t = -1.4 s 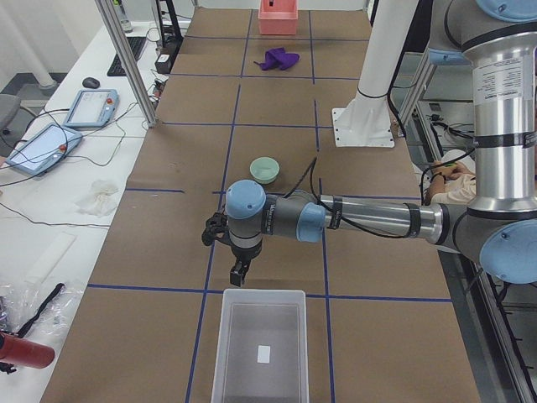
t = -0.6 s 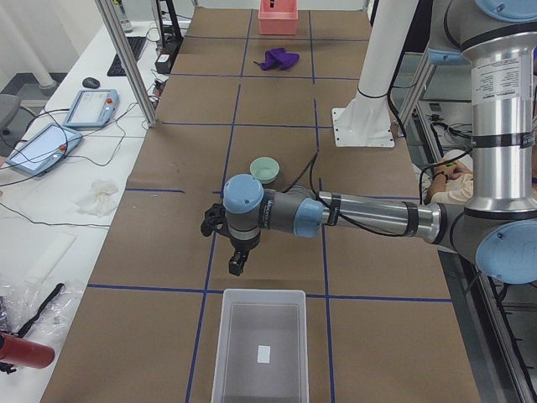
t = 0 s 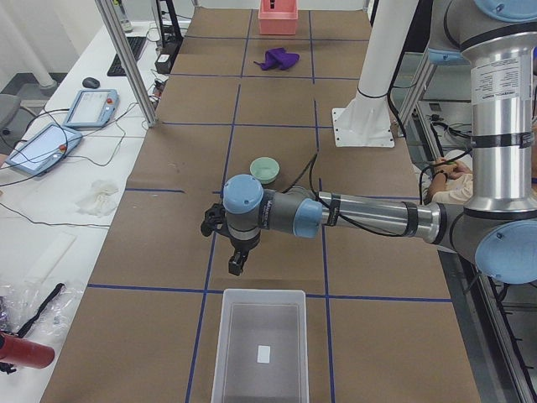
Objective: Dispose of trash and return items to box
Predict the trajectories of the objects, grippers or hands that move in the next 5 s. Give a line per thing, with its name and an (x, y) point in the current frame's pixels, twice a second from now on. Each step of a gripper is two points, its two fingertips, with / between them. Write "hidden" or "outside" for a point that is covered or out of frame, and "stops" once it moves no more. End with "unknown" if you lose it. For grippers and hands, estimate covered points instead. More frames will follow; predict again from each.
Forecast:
yellow cup: hidden hidden hidden hidden hidden hidden (243, 217) (243, 217) (243, 217) (245, 215) (236, 207)
robot's left gripper: (239, 270)/(252, 244) (234, 268)/(248, 242) (234, 268)/(246, 241) (232, 253)/(242, 228) (229, 239)/(236, 215) (225, 235)/(233, 213) (228, 232)/(235, 211) (235, 230)/(241, 210) (239, 229)/(245, 213) (243, 220)/(243, 219) (236, 209)/(236, 208)
robot's right gripper: (273, 11)/(273, 4) (273, 11)/(273, 5) (273, 11)/(273, 5) (272, 11)/(272, 5) (272, 11)/(272, 5) (272, 10)/(272, 4) (273, 11)/(273, 6) (273, 12)/(273, 7) (273, 12)/(273, 7) (273, 14)/(273, 9) (272, 25)/(273, 20)

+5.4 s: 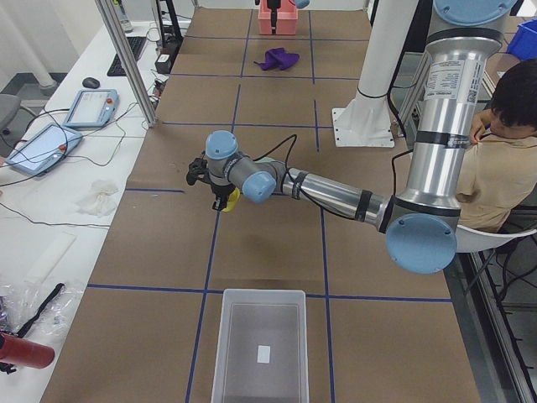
yellow cup: (228, 200) (225, 220) (224, 232) (224, 238) (225, 245) (232, 258) (247, 284) (273, 327) (271, 332) (269, 337) (268, 342)
purple cloth: (279, 59) (279, 59) (279, 59) (279, 59) (279, 59) (278, 58) (276, 55) (273, 47) (272, 35) (271, 23) (271, 11)
robot's left gripper: (224, 207)/(224, 206) (216, 225)/(216, 224) (216, 243)/(217, 242) (219, 251)/(220, 250) (219, 253)/(220, 252) (219, 257)/(219, 256) (243, 294)/(244, 293) (271, 341)/(271, 340) (267, 350)/(267, 349) (266, 354)/(266, 353) (267, 350)/(269, 343)
robot's right gripper: (274, 36)/(275, 31) (276, 45)/(277, 39) (276, 54)/(278, 47) (274, 59)/(277, 51) (274, 61)/(277, 53) (274, 57)/(275, 54) (273, 45)/(273, 45) (272, 35)/(272, 35) (268, 14)/(269, 14) (269, 1)/(269, 1) outside

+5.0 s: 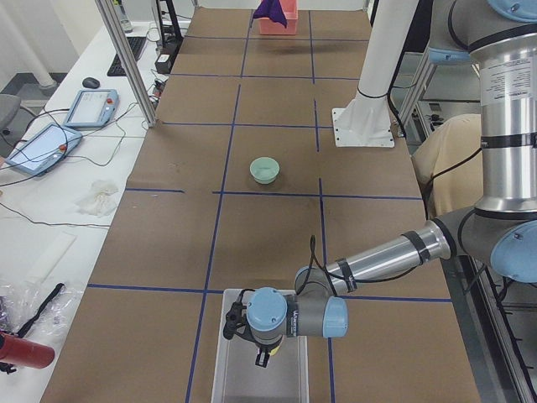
pale green bowl: (264, 170) (264, 170) (264, 170) (264, 170) (264, 170) (264, 170) (264, 170) (264, 170) (262, 168) (254, 163) (246, 161)
purple cloth: (270, 11) (277, 7) (283, 4) (287, 2) (286, 3) (285, 7) (285, 11) stops
robot's left gripper: (267, 349)/(269, 344) (251, 344)/(259, 322) (221, 312)/(232, 287) (203, 270)/(213, 246) (212, 229)/(219, 208) (234, 202)/(238, 181) (251, 187)/(253, 169) (261, 182)/(261, 165) (260, 187)/(260, 172) (260, 180)/(260, 180) (244, 171)/(244, 171)
robot's right gripper: outside outside outside outside outside outside outside outside outside outside (268, 2)/outside

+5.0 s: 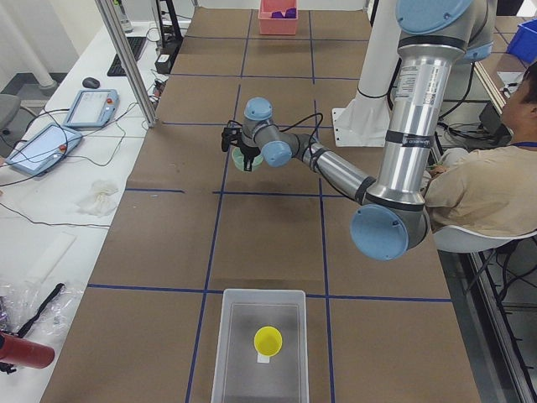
pale green bowl: (247, 157) (243, 226) (239, 296) (243, 331) (252, 353) (260, 375) (262, 379) (263, 382) stops
robot's left gripper: (246, 171)/(246, 170) (225, 208)/(225, 207) (223, 307)/(224, 307) (250, 369)/(250, 368) (261, 392)/(261, 390) outside outside outside/(263, 399) (230, 397)/(231, 354) (204, 287)/(215, 257) (219, 221)/(230, 197)

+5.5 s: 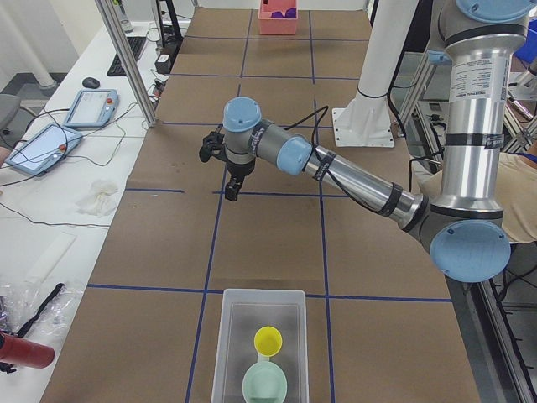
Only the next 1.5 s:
robot's left gripper: (234, 199)/(245, 176) (233, 210)/(244, 186) (233, 243)/(246, 220) (235, 248)/(247, 224)

